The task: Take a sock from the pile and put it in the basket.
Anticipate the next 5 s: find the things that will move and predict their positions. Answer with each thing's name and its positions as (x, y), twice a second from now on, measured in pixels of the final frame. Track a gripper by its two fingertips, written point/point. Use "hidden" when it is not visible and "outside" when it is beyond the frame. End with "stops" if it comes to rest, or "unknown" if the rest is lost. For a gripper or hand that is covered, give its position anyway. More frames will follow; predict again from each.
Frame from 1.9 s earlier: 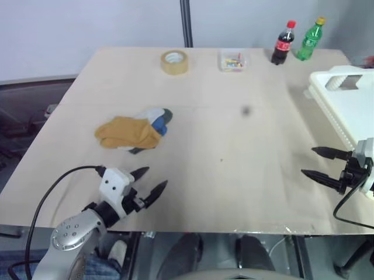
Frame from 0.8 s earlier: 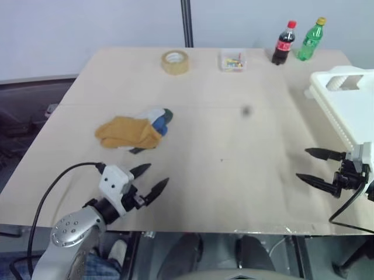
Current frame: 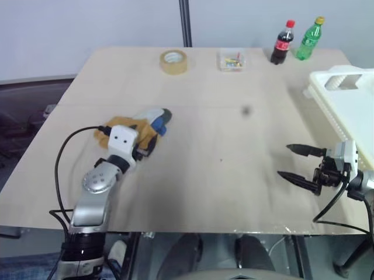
mustard yellow sock: (124, 130) (124, 130) (192, 141) (250, 135) (242, 143) (234, 152) (241, 160) (247, 161) stops
left gripper: (137, 125)/(158, 134) (144, 132)/(150, 133) (215, 136)/(219, 137) (269, 131)/(273, 132) (251, 141)/(254, 143) (232, 152)/(235, 153) (232, 160)/(235, 161) (236, 158)/(241, 158) (209, 159)/(225, 165) (182, 151)/(200, 158) (159, 142)/(174, 148)
right gripper: (286, 146)/(277, 171) (288, 150)/(278, 174) (290, 146)/(280, 170) (295, 148)/(285, 171) (292, 147)/(281, 170) (289, 145)/(277, 169) (287, 145)/(275, 169) (285, 147)/(274, 171) (280, 147)/(269, 172) stops

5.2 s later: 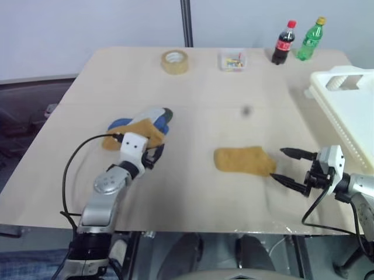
mustard yellow sock: (133, 136) (159, 130) (196, 120) (239, 106) (205, 131) (198, 107) (229, 136) (234, 141) (230, 138) (227, 137) (230, 139)
left gripper: (150, 139)/(164, 144) (179, 129)/(186, 132) (213, 110)/(217, 112) (232, 84)/(235, 84) (196, 124)/(200, 125) (214, 97)/(218, 99) (226, 119)/(235, 123) (221, 113)/(242, 121) (191, 124)/(208, 131) (195, 130)/(208, 137) (201, 134)/(210, 139)
right gripper: (280, 149)/(269, 174) (278, 149)/(268, 173) (276, 148)/(266, 172) (274, 147)/(264, 171) (266, 143)/(257, 168) (269, 144)/(259, 168) (269, 142)/(257, 165) (265, 137)/(253, 159) (254, 136)/(241, 147) (252, 141)/(247, 144) (255, 142)/(250, 145)

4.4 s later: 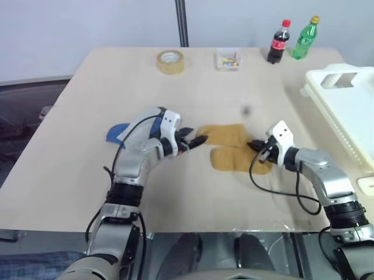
mustard yellow sock: (241, 160) (246, 160) (251, 160) (252, 159) (249, 157) (247, 156) (247, 155) (248, 154) (248, 154) (245, 152) (244, 150)
mustard yellow sock: (227, 137) (230, 139) (233, 140) (233, 140) (231, 137) (230, 134) (235, 137) (241, 145) (248, 152) (244, 150) (243, 149)
left gripper: (194, 129)/(208, 136) (200, 133)/(210, 138) (206, 138)/(211, 140) (208, 139)/(211, 140) (209, 138)/(212, 140) (210, 138)/(213, 140) (213, 143)/(217, 145) (217, 152)/(220, 154) (220, 160)/(223, 162) (215, 151)/(218, 153) (212, 146)/(215, 148)
right gripper: (251, 141)/(247, 143) (254, 142)/(249, 144) (257, 143)/(252, 145) (256, 140)/(252, 143) (252, 134)/(248, 137) (249, 129)/(244, 132) (256, 128)/(250, 132) (267, 135)/(259, 141) (279, 141)/(268, 149) (243, 148)/(236, 161) (245, 146)/(237, 159)

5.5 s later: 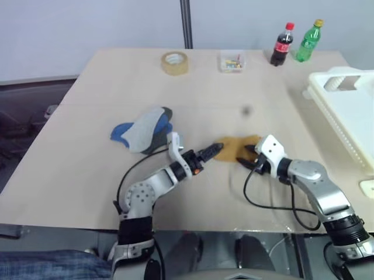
mustard yellow sock: (244, 150) (245, 150) (246, 149) (247, 149) (248, 148) (252, 147) (258, 147) (259, 148) (260, 148) (260, 149) (263, 150)
mustard yellow sock: (243, 149) (244, 149) (245, 148) (246, 147) (248, 147) (251, 146) (257, 146) (257, 146) (258, 146) (259, 147) (261, 149)
left gripper: (221, 143)/(224, 145) (236, 143)/(239, 145) (231, 144)/(234, 146) (226, 145)/(229, 147) (232, 145)/(235, 147) (244, 144)/(247, 146) (252, 147)/(256, 149) (250, 146)/(256, 149) (249, 144)/(257, 148) (250, 144)/(259, 149) (256, 147)/(266, 153)
right gripper: (244, 146)/(236, 159) (243, 146)/(235, 158) (249, 140)/(240, 152) (254, 133)/(245, 146) (257, 133)/(247, 144) (251, 144)/(242, 155) (253, 144)/(244, 157) (254, 142)/(246, 156) (256, 141)/(249, 155) (261, 139)/(254, 153) (281, 134)/(271, 145)

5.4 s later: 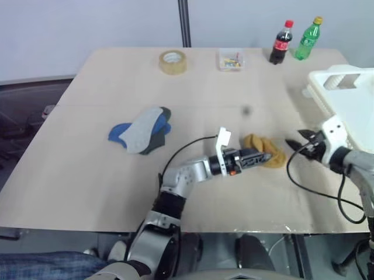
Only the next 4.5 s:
mustard yellow sock: (264, 152) (263, 152) (263, 150) (262, 150) (262, 150) (261, 151) (321, 102) (364, 108) (371, 108) (373, 113)
mustard yellow sock: (263, 150) (262, 150) (262, 149) (261, 149) (261, 149) (261, 150) (321, 101) (364, 108) (371, 108) (373, 112)
left gripper: (262, 150)/(272, 156) (264, 151)/(273, 156) (256, 153)/(267, 160) (246, 150)/(258, 162) (236, 145)/(248, 164) (226, 140)/(238, 166) (237, 126)/(251, 153) (244, 115)/(261, 142) (240, 118)/(257, 144) (239, 119)/(255, 145)
right gripper: (297, 131)/(285, 139) (274, 136)/(268, 152) (277, 136)/(261, 146) (275, 141)/(260, 147) (270, 147)/(260, 152) (265, 153)/(259, 156) (323, 104)/(317, 106) (362, 107)/(357, 110) outside outside

